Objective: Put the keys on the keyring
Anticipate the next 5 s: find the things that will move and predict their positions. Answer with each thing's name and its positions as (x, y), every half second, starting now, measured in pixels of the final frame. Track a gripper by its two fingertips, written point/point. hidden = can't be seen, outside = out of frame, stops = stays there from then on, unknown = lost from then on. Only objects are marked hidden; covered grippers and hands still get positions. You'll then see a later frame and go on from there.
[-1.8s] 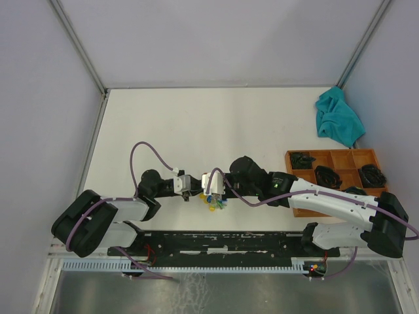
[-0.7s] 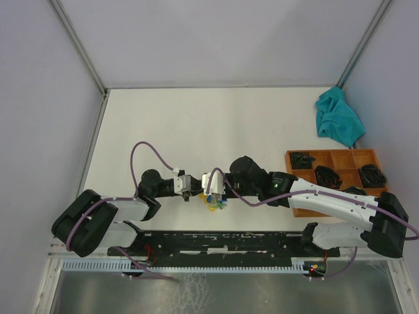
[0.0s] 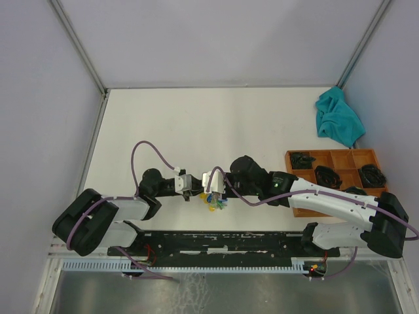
robot's left gripper: (215, 187)/(215, 187) (215, 188)/(215, 188) (215, 187)/(215, 187) (214, 183)/(214, 183) (213, 178)/(213, 178) stops
robot's right gripper: (219, 187)/(219, 187) (217, 187)/(217, 187) (216, 190)/(216, 186) (231, 185)/(233, 177) (247, 194)/(253, 189) (250, 199)/(255, 196) (253, 203)/(257, 201) (253, 202)/(255, 200) (255, 202)/(256, 201) (246, 193)/(246, 193) (241, 189)/(241, 189)

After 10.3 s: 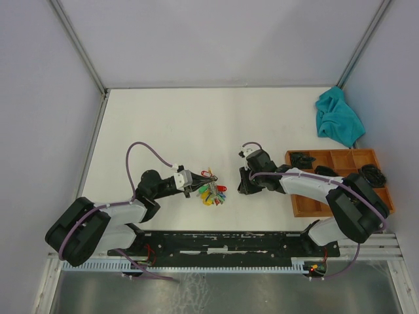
black-headed key: hidden hidden hidden hidden (240, 182) (230, 186) hidden hidden hidden hidden hidden
robot's left gripper: (212, 179)/(212, 179) (212, 179)/(212, 179) (212, 179)/(212, 179) (212, 179)/(212, 179) (212, 180)/(212, 180) (214, 184)/(214, 184) (215, 186)/(215, 186) stops
robot's right gripper: (241, 191)/(243, 190) (241, 192)/(243, 191) (240, 192)/(242, 191) (244, 191)/(244, 191) (242, 180)/(242, 180) (232, 182)/(232, 182) (224, 185)/(224, 185) stops

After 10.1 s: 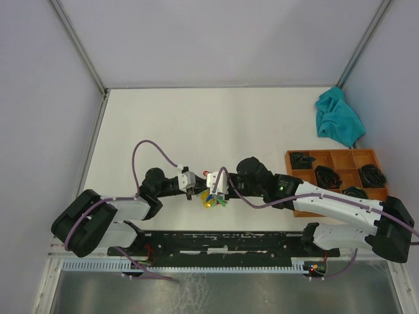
robot's left gripper: (215, 184)/(215, 184) (215, 182)/(215, 182) (210, 176)/(210, 176) (208, 174)/(208, 174) stops
robot's right gripper: (217, 186)/(217, 186) (221, 185)/(221, 185) (245, 194)/(245, 194) (244, 185)/(244, 185) (241, 178)/(242, 178) (240, 177)/(243, 176) (239, 177)/(243, 175) (239, 175)/(243, 174) (241, 174)/(244, 173) (241, 172)/(243, 171) (242, 170)/(243, 170)

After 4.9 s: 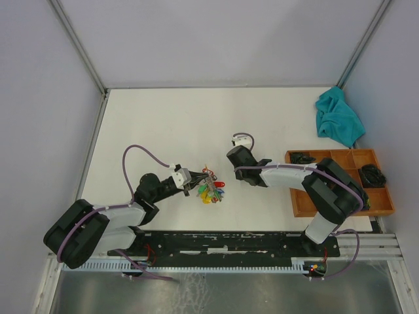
black-headed key: hidden hidden hidden hidden hidden hidden (241, 172) (230, 180) hidden hidden hidden
robot's left gripper: (208, 174)/(208, 174) (208, 174)/(208, 174) (208, 174)/(208, 174) (208, 174)/(208, 174) (208, 174)/(208, 174) (208, 175)/(208, 175) (211, 178)/(211, 178) (214, 183)/(214, 183) (215, 186)/(215, 186) stops
robot's right gripper: (241, 170)/(243, 170) (246, 172)/(246, 172) (249, 178)/(250, 178) (247, 177)/(250, 176) (249, 176)/(249, 176) (252, 172)/(252, 172) (241, 168)/(241, 168) (229, 179)/(229, 179) (222, 189)/(222, 189) stops

